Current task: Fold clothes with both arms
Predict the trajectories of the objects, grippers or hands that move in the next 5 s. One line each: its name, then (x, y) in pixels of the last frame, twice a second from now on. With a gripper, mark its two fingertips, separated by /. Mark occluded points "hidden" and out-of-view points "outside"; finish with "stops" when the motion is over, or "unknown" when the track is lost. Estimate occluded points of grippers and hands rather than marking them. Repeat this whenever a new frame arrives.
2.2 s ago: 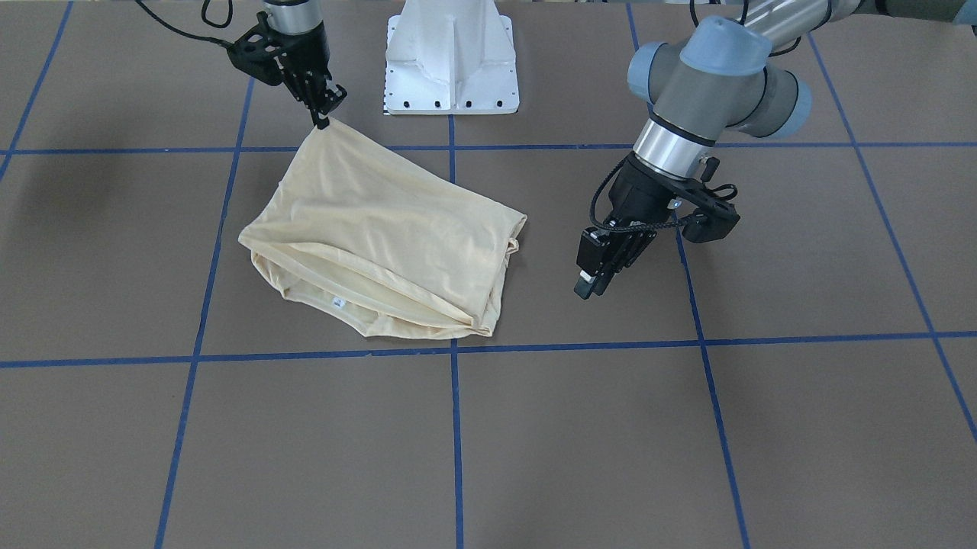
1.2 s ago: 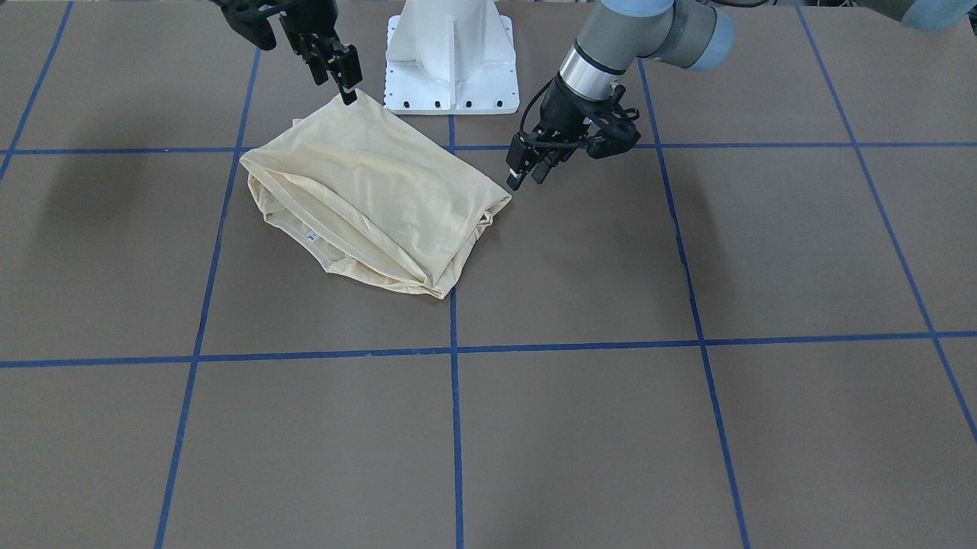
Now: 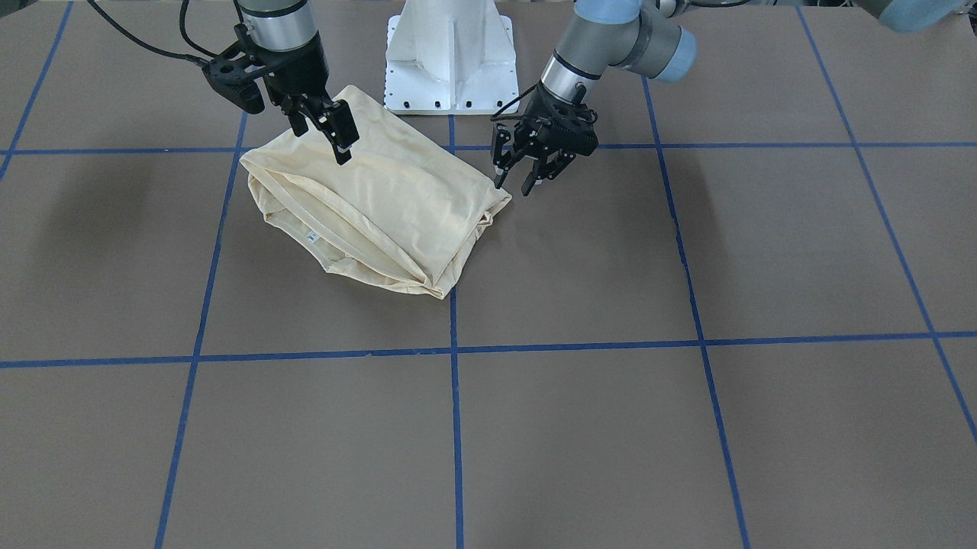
cream T-shirt: (376, 195) (376, 195) (376, 195) (376, 195) (376, 195) (376, 195) (388, 205) (403, 217) (418, 230) (441, 257) (464, 283)
robot's left gripper: (522, 195)/(496, 188) (510, 207)/(489, 197) (516, 208)/(495, 198) (515, 208)/(496, 199) (515, 208)/(496, 199) (512, 204)/(495, 196) (505, 199)/(503, 198) (511, 207)/(511, 207) (539, 282)/(539, 282) (573, 401)/(572, 401) (608, 415)/(574, 407)
robot's right gripper: (343, 162)/(304, 136) (332, 174)/(289, 150) (330, 177)/(287, 152) (329, 181)/(286, 155) (327, 183)/(284, 157) (326, 185)/(283, 159) (327, 184)/(284, 159) (327, 184)/(284, 158) (326, 184)/(284, 158) (325, 185)/(283, 159) (346, 192)/(304, 168)

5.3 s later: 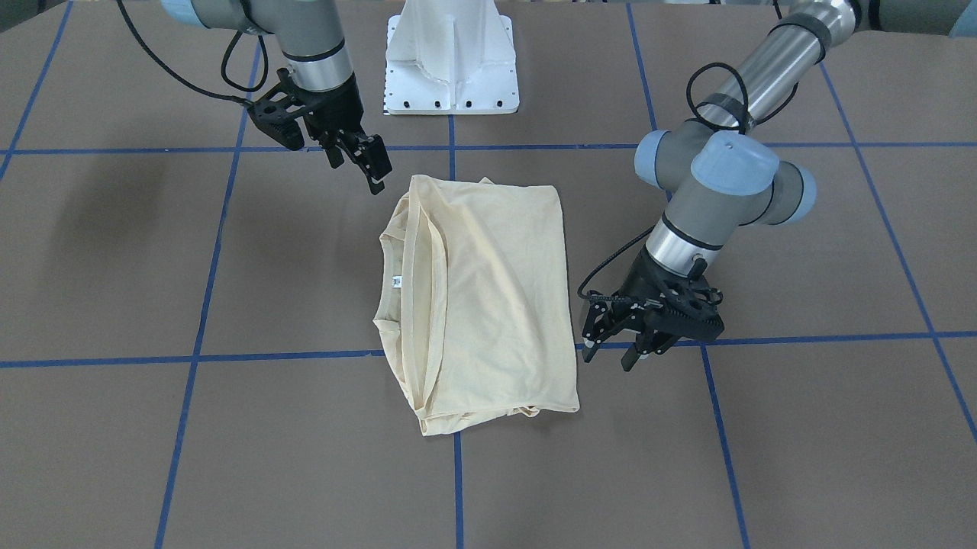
robot's left gripper: (623, 368)/(586, 359) (632, 325)/(596, 317) (633, 323)/(598, 316) (633, 323)/(598, 316) (633, 324)/(598, 316) (636, 323)/(600, 316) (641, 322)/(606, 315) (641, 320)/(606, 313) (642, 312)/(608, 305) (621, 260)/(594, 258) (571, 186)/(549, 187)
robot's right gripper: (378, 191)/(341, 167) (408, 182)/(385, 159) (420, 192)/(402, 172) (425, 197)/(409, 179) (425, 200)/(409, 183) (425, 200)/(411, 185) (426, 201)/(412, 187) (423, 199)/(416, 192) (422, 193)/(421, 192) (417, 186)/(416, 185) (410, 177)/(409, 176)

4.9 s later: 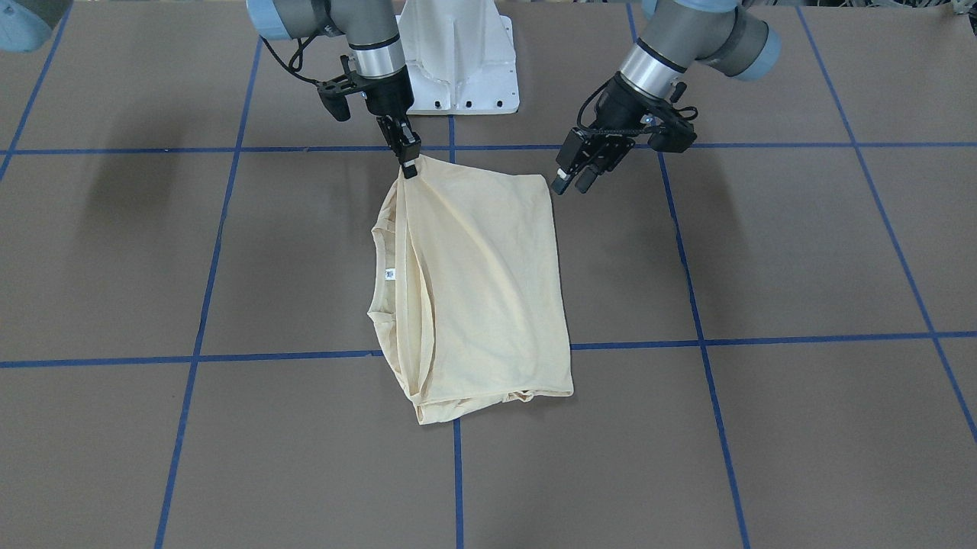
robot's left gripper: (578, 193)/(556, 193) (555, 168)/(537, 177) (546, 164)/(529, 176) (542, 174)/(527, 184) (540, 182)/(528, 190) (533, 183)/(533, 184) (523, 152)/(522, 153) (519, 141)/(518, 142) (536, 187)/(535, 187) (555, 242)/(554, 242) (557, 286)/(556, 287)
robot's right gripper: (410, 178)/(410, 177) (409, 176)/(408, 175) (409, 176)/(408, 175) (409, 176)/(408, 175) (409, 176)/(409, 175) (410, 175)/(409, 174) (405, 153)/(405, 152) (401, 141)/(400, 140) (398, 203)/(397, 202) (407, 264)/(407, 263) (412, 307)/(412, 306)

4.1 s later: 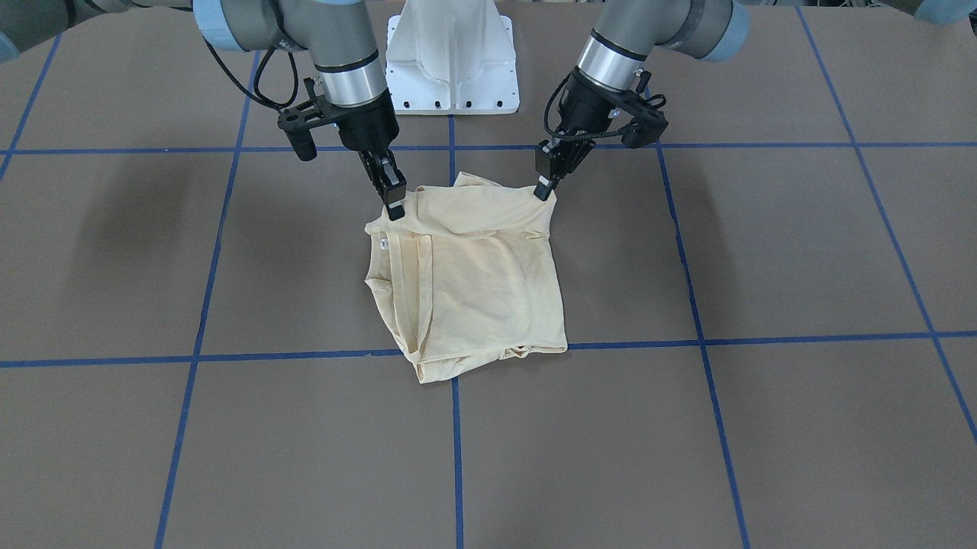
cream T-shirt: (467, 278) (471, 291) (475, 305) (479, 316) (481, 325) (484, 334) stops
robot's left gripper: (540, 198)/(540, 199) (556, 249)/(555, 250) (558, 297)/(557, 298) (572, 356)/(571, 356) (601, 412)/(592, 422) (605, 400)/(594, 411) (664, 320)/(623, 321) (839, 286)/(786, 270) outside outside outside
robot's right gripper: (397, 217)/(396, 216) (411, 275)/(411, 274) (414, 314)/(413, 312) (415, 368)/(413, 365) (411, 428)/(389, 405) (394, 423)/(354, 387) (270, 401)/(225, 376) (54, 388)/outside outside outside outside

